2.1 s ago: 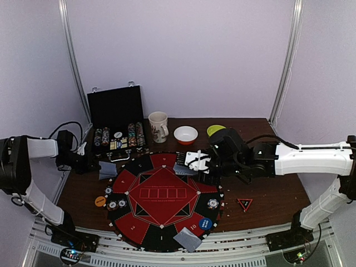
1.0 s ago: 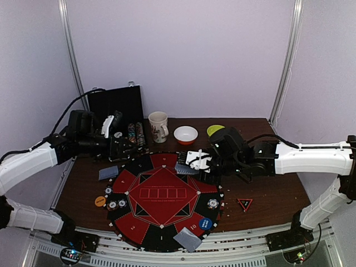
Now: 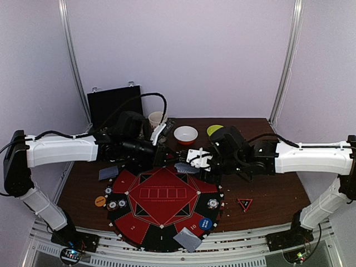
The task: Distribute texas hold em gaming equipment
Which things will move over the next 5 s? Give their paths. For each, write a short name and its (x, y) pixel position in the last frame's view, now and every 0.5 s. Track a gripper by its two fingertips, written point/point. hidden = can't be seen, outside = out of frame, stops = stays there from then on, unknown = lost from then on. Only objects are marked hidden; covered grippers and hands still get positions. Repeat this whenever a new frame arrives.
blue-backed playing card: (186, 167) (184, 166) (177, 155) (183, 216) (190, 234) (193, 237) stops
queen playing card: hidden (188, 167) (197, 161) (204, 155) (207, 154) (208, 154) (208, 155) (200, 159) (189, 163) (183, 165) (178, 166)
deck of blue-backed cards: (187, 168) (188, 168) (197, 162) (204, 156) (207, 154) (208, 154) (208, 155) (200, 159) (189, 164) (184, 165) (180, 166)
left gripper: (179, 157)/(177, 164) (178, 157)/(176, 161) (168, 150)/(167, 153) (176, 208)/(174, 211) (184, 226)/(182, 228) (187, 228)/(185, 231) (188, 225)/(183, 228) (185, 191)/(179, 196) (180, 152)/(175, 158) (177, 155)/(172, 161) (174, 159)/(170, 164)
right gripper: (181, 160)/(189, 171) (181, 159)/(189, 170) (191, 153)/(198, 165) (199, 147)/(205, 158) (203, 145)/(208, 157) (204, 145)/(209, 157) (204, 146)/(210, 158) (196, 150)/(202, 162) (183, 154)/(190, 167) (178, 156)/(186, 168) (173, 157)/(181, 169)

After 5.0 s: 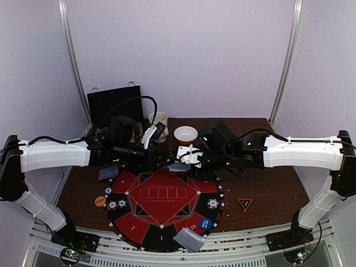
queen playing card: (178, 166) (176, 166) (174, 164) (170, 155) hidden hidden hidden hidden hidden hidden hidden
ace of diamonds card: hidden (179, 166) (180, 165) (187, 159) (192, 155) stops
deck of blue-backed cards: (180, 166) (180, 166) (181, 165) (187, 159) (192, 156) stops
left gripper: (174, 159)/(170, 164) (173, 160)/(170, 163) (170, 158)/(168, 161) (159, 154)/(158, 156) (130, 170)/(129, 172) (127, 186)/(126, 188) (133, 198)/(133, 200) (135, 198)/(135, 200) (136, 198)/(136, 201) (137, 198)/(137, 202) (137, 198)/(137, 204)
right gripper: (173, 157)/(181, 169) (173, 157)/(181, 169) (174, 156)/(182, 168) (181, 150)/(188, 162) (187, 146)/(193, 158) (189, 144)/(195, 157) stops

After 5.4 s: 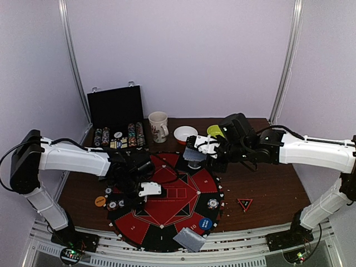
ace of diamonds card: (195, 154) (194, 153) (190, 153) (184, 154) (180, 154) (178, 154) (177, 155) (176, 154) (165, 151) (155, 149) hidden
two of clubs card: hidden hidden hidden hidden (182, 155) (182, 156) (182, 156) (185, 157) (191, 154) (197, 149) (200, 146)
deck of blue-backed cards: (195, 155) (194, 154) (190, 154) (185, 155) (183, 155) (183, 156) (183, 156) (185, 157) (191, 154) (197, 149) (200, 146)
left gripper: (137, 197)/(137, 205) (148, 164)/(143, 174) (170, 145)/(165, 153) (179, 145)/(174, 152) (178, 147)/(174, 152) (176, 148)/(173, 151) (174, 148)/(172, 151) (171, 148)/(170, 150) (159, 146)/(158, 148) (149, 162)/(148, 164) (148, 194)/(148, 196)
right gripper: (190, 145)/(196, 157) (189, 144)/(195, 156) (184, 144)/(191, 157) (178, 144)/(186, 158) (176, 145)/(184, 158) (176, 145)/(184, 158) (176, 146)/(184, 159) (178, 147)/(186, 160) (185, 144)/(192, 157) (192, 139)/(198, 152) (196, 136)/(201, 149)

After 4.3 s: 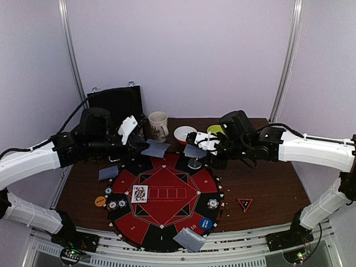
ace of diamonds card: (155, 149) hidden hidden hidden hidden hidden hidden (155, 192) stops
two of clubs card: (195, 151) (199, 147) (200, 145) (201, 145) (201, 145) (200, 146) (199, 147) (197, 148) (195, 150) (192, 151) (189, 153)
deck of blue-backed cards: (195, 151) (199, 147) (200, 146) (201, 145) (201, 145) (200, 146) (199, 147) (197, 149) (196, 150) (194, 152) (192, 154)
left gripper: (150, 145)/(149, 147) (148, 184)/(148, 186) (149, 196)/(149, 198) (150, 200)/(150, 202) (151, 198)/(150, 203) (157, 185)/(155, 191) (166, 167)/(162, 174) (174, 150)/(169, 157) (178, 145)/(173, 152) (180, 146)/(176, 151) (182, 146)/(180, 149)
right gripper: (190, 141)/(196, 154) (195, 137)/(200, 150) (196, 136)/(202, 149) (196, 135)/(202, 148) (196, 135)/(202, 148) (195, 136)/(201, 149) (194, 137)/(200, 150) (192, 139)/(198, 151) (190, 140)/(197, 153) (188, 142)/(195, 155) (186, 144)/(193, 156)

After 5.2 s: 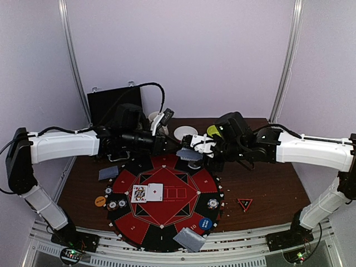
two of clubs card: (189, 154) (188, 152) (176, 137) (168, 152) hidden hidden hidden hidden hidden (170, 193) (170, 193)
blue-backed playing card: (191, 154) (191, 154) (197, 151) (207, 143) (215, 137) (220, 135) (220, 136) (216, 140) (212, 144) (207, 148) (195, 160)
deck of blue-backed cards: (191, 154) (192, 154) (197, 152) (207, 143) (215, 138) (220, 136) (220, 137) (216, 140) (212, 144) (207, 149) (196, 161)
left gripper: (182, 146)/(181, 149) (182, 144)/(180, 147) (167, 132)/(166, 134) (162, 148)/(161, 150) (164, 177)/(163, 179) (165, 200)/(165, 202) (166, 199)/(165, 204) (172, 181)/(169, 186) (177, 163)/(173, 169) (183, 146)/(178, 153) (192, 154)/(184, 163)
right gripper: (186, 144)/(192, 157) (186, 144)/(193, 156) (192, 141)/(198, 155) (204, 132)/(208, 146) (213, 127)/(216, 141) (219, 124)/(221, 139) (218, 125)/(221, 140) (214, 129)/(217, 144) (210, 133)/(213, 147) (205, 138)/(209, 151) (191, 149)/(197, 163)

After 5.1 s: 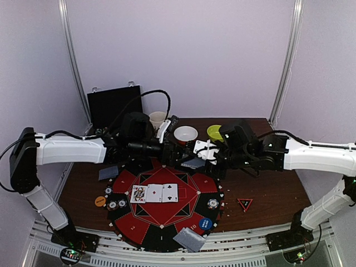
blue-backed playing card: (193, 162) (191, 162) (190, 161) (191, 160) (186, 150) (175, 157) (179, 173) (184, 185) (185, 189) stops
deck of blue-backed cards: (194, 162) (192, 162) (192, 162) (194, 160) (205, 152) (213, 144) (216, 141) stops
left gripper: (194, 155)/(185, 165) (192, 156)/(185, 162) (187, 151)/(184, 156) (185, 152)/(183, 155) (177, 144)/(175, 147) (166, 153)/(165, 156) (172, 171)/(172, 173) (180, 185)/(179, 187) (186, 192)/(184, 195) (186, 191)/(184, 193) (180, 190)/(178, 192)
right gripper: (189, 150)/(195, 165) (187, 151)/(194, 165) (187, 151)/(194, 164) (189, 150)/(195, 163) (200, 141)/(206, 155) (209, 133)/(214, 147) (213, 130)/(217, 144) stops

